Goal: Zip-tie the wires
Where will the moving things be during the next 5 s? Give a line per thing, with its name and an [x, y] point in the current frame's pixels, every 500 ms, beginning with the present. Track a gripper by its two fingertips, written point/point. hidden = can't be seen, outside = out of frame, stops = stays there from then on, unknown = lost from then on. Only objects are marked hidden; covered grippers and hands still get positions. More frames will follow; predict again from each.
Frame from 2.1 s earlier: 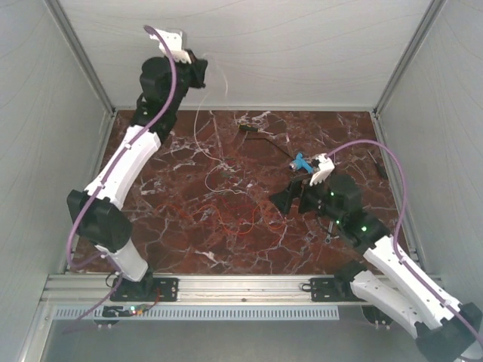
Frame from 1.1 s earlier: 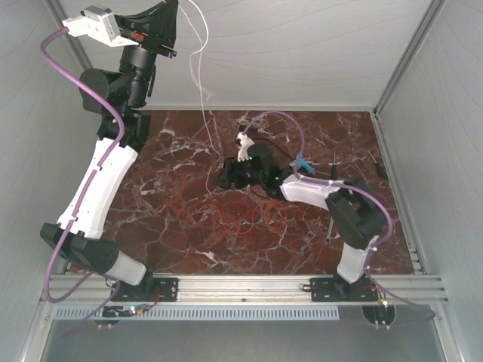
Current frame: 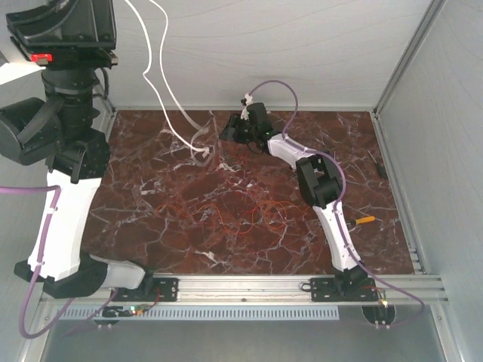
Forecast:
white wire: [168, 102] [192, 128] [184, 128] [177, 128] [167, 138] [172, 151] [177, 163] [185, 177] [208, 198] [212, 208] [218, 213]
red wire: [235, 165] [231, 166] [233, 170] [235, 175] stops
robot's left gripper: outside [164, 30]/[165, 30] [149, 58]/[150, 58] [155, 56]/[155, 56] [133, 53]/[133, 54] [128, 51]/[128, 51] [98, 77]/[98, 77] [145, 130]/[145, 130] [167, 162]/[167, 162] [160, 179]/[160, 179] [169, 187]/[169, 187]
robot's right gripper: [220, 138]/[229, 139] [232, 132]/[246, 131] [248, 164]/[266, 152] [217, 216]/[227, 185] [204, 208]/[218, 181] [189, 196]/[193, 189] [203, 197]/[204, 195] [247, 189]/[248, 188] [264, 216]/[265, 215] [276, 224]/[277, 223] [278, 228]/[280, 228]

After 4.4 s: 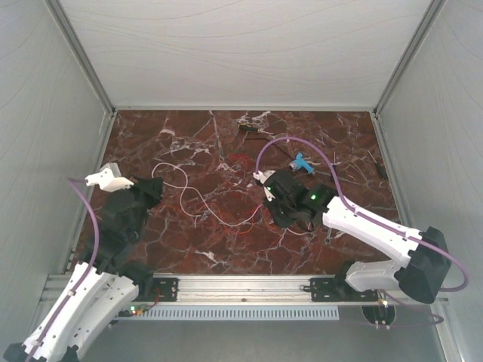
white wire: [211, 207] [217, 212] [222, 217] [229, 220] [236, 222] [241, 222] [236, 221] [225, 216] [222, 216] stops
robot's left gripper: [160, 177]/[160, 177] [168, 186]/[168, 186] [169, 197]/[180, 191] [169, 200]/[191, 191] [199, 206]/[221, 202] [210, 200]/[222, 196] [208, 183]/[208, 182] [153, 176]/[154, 176] [137, 193]/[138, 191] [134, 204]/[140, 189] [127, 203]/[140, 180]
robot's right gripper: [275, 223]/[277, 222] [277, 229]/[279, 228] [284, 234]/[286, 234] [284, 234]/[285, 233] [284, 234]/[286, 233] [284, 234]/[286, 233] [285, 235]/[287, 234] [287, 233]/[289, 233] [289, 231]/[291, 231] [286, 234]/[295, 231] [275, 229]/[302, 222]

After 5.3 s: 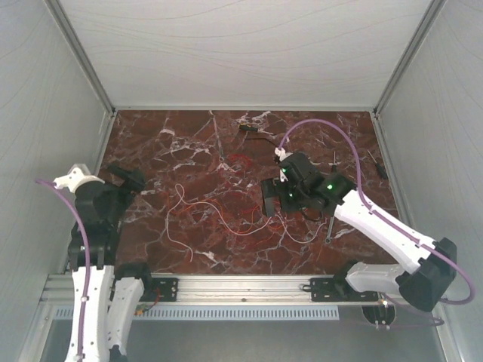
red wire: [237, 178] [237, 178] [237, 178] [237, 178] [237, 178] [237, 178] [239, 175] [240, 170] [239, 162] [237, 152] [234, 139]
robot's left gripper: [122, 192]/[140, 172] [140, 202]/[160, 188] [141, 203]/[161, 190] [142, 203]/[162, 191] [142, 203]/[162, 190] [142, 203]/[162, 191] [143, 203]/[163, 191] [143, 203]/[163, 191] [148, 197]/[169, 185] [171, 176]/[187, 168] [199, 177]/[219, 177]
robot's right gripper: [263, 212]/[290, 205] [245, 201]/[266, 191] [248, 206]/[258, 200] [250, 198]/[252, 197] [244, 175]/[245, 175] [242, 187]/[243, 186] [257, 199]/[258, 198] [257, 187]/[258, 186] [245, 150]/[246, 149] [247, 96]/[249, 94] [250, 72]/[252, 71]

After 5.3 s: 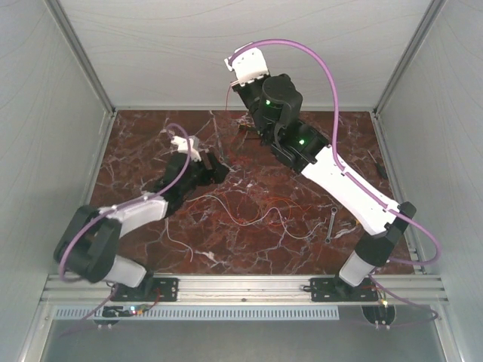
red wire: [232, 131] [240, 122] [242, 112] [245, 99] [254, 82] [258, 107] [260, 145] [260, 175] [258, 198] [257, 211] [254, 220]
robot's left gripper: [210, 170]/[228, 168] [229, 153]/[242, 152] [237, 154]/[242, 154] [240, 151]/[240, 151] [225, 129]/[225, 129] [186, 120]/[186, 120] [171, 148]/[171, 148] [174, 156]/[174, 156] [174, 166]/[174, 167] [180, 194]/[180, 194] [182, 201]/[183, 203]
robot's right gripper: [250, 72]/[252, 71] [260, 66]/[262, 66] [269, 64]/[271, 63] [270, 64]/[273, 64] [289, 66]/[292, 65] [293, 103]/[295, 102] [288, 155]/[290, 154] [291, 189]/[293, 189] [298, 206]/[300, 206] [300, 226]/[302, 227] [296, 236]/[300, 238]

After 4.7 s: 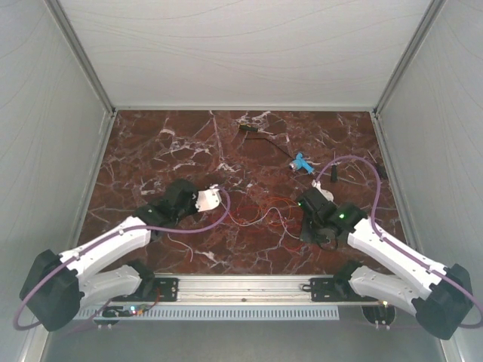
red wire: [257, 219] [251, 220] [233, 222] [217, 220] [211, 218] stops
green wire: [243, 164] [243, 164] [243, 164] [243, 164] [243, 164] [243, 164] [242, 164] [226, 138] [210, 106] [210, 88] [215, 74]
robot's left gripper: [182, 197]/[182, 198] [180, 196]/[186, 208] [174, 190]/[187, 214] [174, 182]/[192, 205] [169, 174]/[191, 192] [170, 174]/[192, 192] [170, 174]/[192, 192] [169, 173]/[192, 191] [163, 171]/[188, 186] [158, 168]/[185, 181] [172, 170]/[196, 181]
robot's right gripper: [301, 239]/[302, 239] [290, 232]/[306, 236] [280, 207]/[305, 210] [244, 184]/[266, 181] [233, 173]/[248, 167] [239, 170]/[247, 166] [241, 167]/[242, 166] [234, 135]/[235, 134] [220, 102]/[222, 102] [223, 54]/[225, 54] [225, 54]/[227, 54]

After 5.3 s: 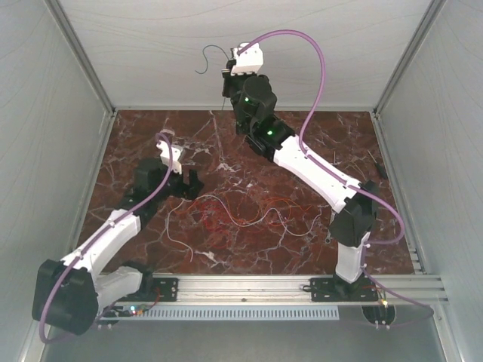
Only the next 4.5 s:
green wire: [217, 66] [223, 61] [230, 62] [248, 76] [272, 114] [281, 141] [283, 175] [279, 198] [275, 204] [272, 204]
robot's left gripper: [183, 177]/[203, 184] [193, 181]/[206, 183] [205, 184]/[205, 184] [196, 168]/[196, 168] [192, 181]/[192, 181] [183, 173]/[184, 173] [177, 184]/[177, 184] [178, 194]/[178, 194] [179, 198]/[179, 198] [179, 198]/[180, 198]
robot's right gripper: [227, 64]/[229, 64] [237, 56]/[239, 56] [236, 63]/[238, 63] [259, 75]/[261, 75] [282, 115]/[284, 115] [296, 149]/[298, 149] [294, 192]/[295, 192] [292, 204]/[293, 205] [290, 208]/[293, 208] [276, 206]/[292, 205]

